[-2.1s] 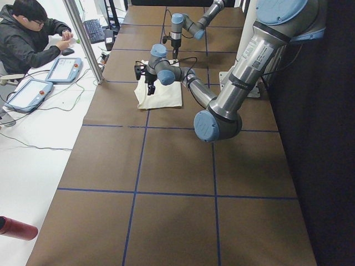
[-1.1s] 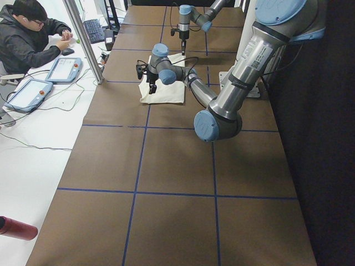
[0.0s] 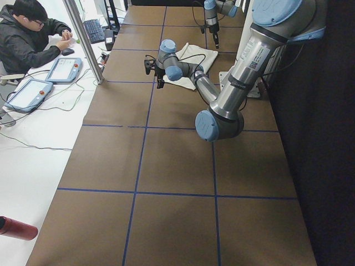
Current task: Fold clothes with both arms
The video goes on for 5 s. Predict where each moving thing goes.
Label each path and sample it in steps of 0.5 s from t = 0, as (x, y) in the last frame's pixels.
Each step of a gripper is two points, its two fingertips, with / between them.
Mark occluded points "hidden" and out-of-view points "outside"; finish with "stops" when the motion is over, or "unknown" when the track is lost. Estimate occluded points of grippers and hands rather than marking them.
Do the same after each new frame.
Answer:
cream cloth garment: (189, 65) (188, 66) (187, 66) (187, 66) (187, 66) (187, 66) (185, 70) (179, 77) (172, 80) (165, 82) (163, 83)
robot's left gripper: (165, 88)/(162, 77) (191, 89)/(186, 81) (194, 91)/(189, 84) (196, 91)/(192, 85) (196, 91)/(192, 86) (194, 88)/(194, 88) (183, 89)/(183, 88) (155, 92)/(155, 92) (132, 90)/(132, 90) (130, 89)/(130, 89) (129, 93)/(129, 86)
robot's right gripper: (216, 50)/(215, 48) (196, 44)/(196, 42) (191, 41)/(191, 40) (190, 41)/(191, 40) (190, 41)/(191, 40) (190, 41)/(191, 40) (190, 41)/(190, 40) (188, 40)/(189, 39) (188, 41)/(189, 39) stops

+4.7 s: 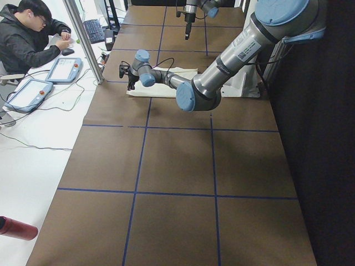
robot's left gripper: (129, 90)/(129, 89) (130, 94)/(131, 84) (138, 96)/(139, 85) (149, 96)/(150, 83) (152, 99)/(153, 86) stops
robot's right gripper: (187, 41)/(188, 40) (186, 43)/(187, 41) (186, 53)/(187, 49) (193, 64)/(194, 58) (196, 71)/(196, 64) (193, 74)/(193, 66) (193, 74)/(192, 66) (194, 73)/(193, 65) (192, 72)/(191, 63) (189, 69)/(188, 60) (185, 65)/(184, 56)

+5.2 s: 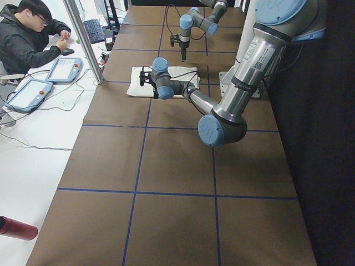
robot's left gripper: (155, 98)/(155, 85) (179, 96)/(176, 85) (197, 98)/(192, 88) (199, 100)/(194, 91) (199, 99)/(195, 93) (199, 98)/(196, 94) (197, 96)/(197, 95) (198, 93)/(198, 93) stops
robot's right gripper: (184, 63)/(183, 54) (184, 60)/(183, 52) (184, 59)/(183, 52) (184, 59)/(183, 52) (183, 59)/(183, 52) (183, 59)/(183, 52) (183, 58)/(183, 52) (185, 59)/(184, 52) (193, 68)/(195, 62) (194, 73)/(199, 67) (192, 75)/(198, 69)

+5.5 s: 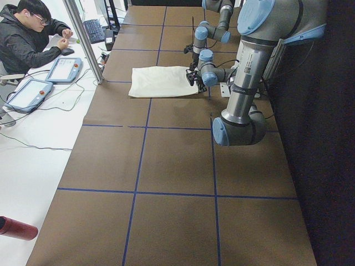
cream cloth garment: (164, 81) (164, 81) (165, 81) (165, 81) (167, 82) (175, 82) (178, 83) (176, 83) (172, 83) (166, 84) (163, 85)
robot's left gripper: (200, 92)/(199, 92) (200, 92)/(199, 92) (200, 92)/(200, 92) (201, 93)/(200, 92) (201, 91)/(201, 91) (209, 87)/(209, 87) (216, 84)/(216, 84) (207, 80)/(207, 79) (180, 78)/(180, 78) (162, 82)/(162, 82) (155, 86)/(155, 86)
robot's right gripper: (193, 75)/(198, 70) (194, 76)/(200, 70) (195, 76)/(199, 71) (195, 73)/(196, 73) (195, 71)/(195, 71) (203, 68)/(203, 68) (210, 67)/(211, 67) (197, 64)/(197, 63) (178, 64)/(179, 64) (163, 68)/(163, 68) (156, 71)/(156, 70)

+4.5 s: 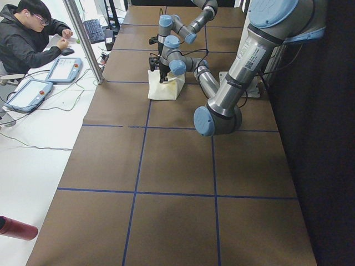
cream cloth garment: (166, 84) (163, 85) (160, 86) (157, 88) (154, 91) (154, 91) (154, 91) (154, 91) (155, 91) (157, 91) (158, 91)
robot's left gripper: (161, 82)/(161, 82) (155, 86)/(155, 86) (148, 92)/(148, 91) (140, 95)/(140, 95) (137, 99)/(138, 91) (142, 97)/(142, 86) (150, 96)/(150, 85) (161, 97)/(161, 85) (167, 99)/(167, 87) (173, 98)/(173, 86) (186, 98)/(186, 85)
robot's right gripper: (162, 68)/(162, 68) (156, 71)/(156, 70) (148, 69)/(152, 68) (144, 67)/(151, 63) (144, 65)/(152, 62) (144, 63)/(152, 60) (143, 62)/(151, 58) (143, 61)/(151, 58) stops

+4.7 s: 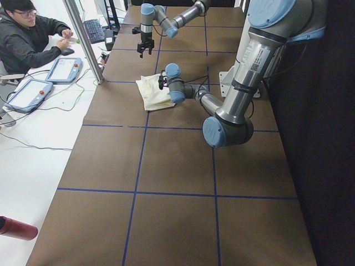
robot's left gripper: (177, 97)/(177, 85) (189, 98)/(189, 85) (178, 99)/(178, 86) (143, 118)/(148, 105) (119, 150)/(129, 137) (127, 184)/(141, 170) (135, 195)/(148, 180) (144, 195)/(154, 178) (146, 188)/(155, 170) stops
robot's right gripper: (142, 59)/(150, 56) (143, 58)/(151, 55) (145, 52)/(152, 49) (145, 38)/(149, 34) (156, 21)/(156, 17) (169, 11)/(169, 7) (171, 7)/(170, 3) (170, 5)/(169, 1) (173, 8)/(174, 4) (177, 10)/(178, 6) (177, 10)/(178, 6)

